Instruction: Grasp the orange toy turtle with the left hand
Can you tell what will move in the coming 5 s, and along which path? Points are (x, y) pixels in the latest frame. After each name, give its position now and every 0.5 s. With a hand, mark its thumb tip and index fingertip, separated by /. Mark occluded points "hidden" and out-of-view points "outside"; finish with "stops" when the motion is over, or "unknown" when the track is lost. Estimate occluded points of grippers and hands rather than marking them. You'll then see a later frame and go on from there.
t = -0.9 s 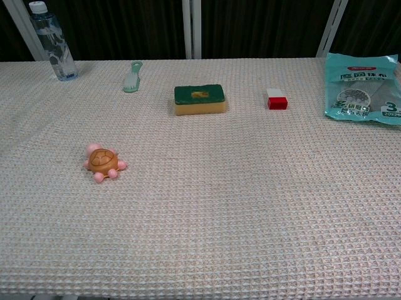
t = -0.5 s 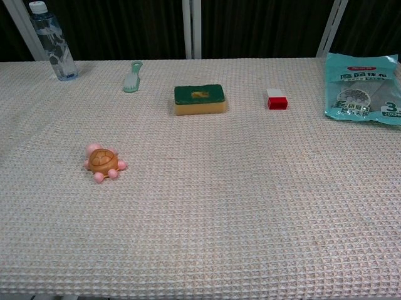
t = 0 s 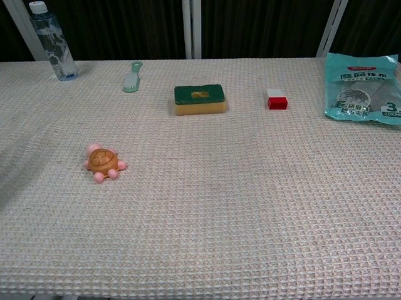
orange toy turtle: (103, 163) (103, 163) (103, 163) (101, 162) (91, 158) (91, 156) (99, 155) (94, 158) (91, 160) (108, 151) (113, 149)
left robot hand: outside (25, 154)/(59, 91) (82, 171)/(113, 129) (100, 177)/(121, 152) (102, 171)/(108, 154) (102, 169)/(109, 150) (98, 169)/(118, 136) (95, 168)/(102, 147) (94, 169)/(92, 153) (90, 164)/(105, 139) (92, 151)/(111, 124)

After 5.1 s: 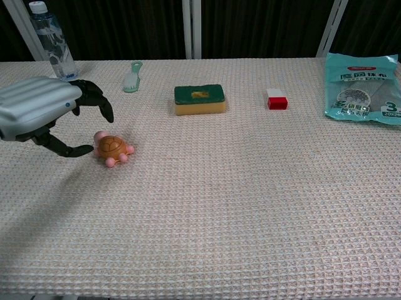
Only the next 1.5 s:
orange toy turtle: (113, 149) (113, 149) (107, 153) (105, 153)
left robot hand: (93, 148)/(112, 122) (101, 159)/(120, 136) (106, 161)/(112, 146) (104, 160)/(115, 141)

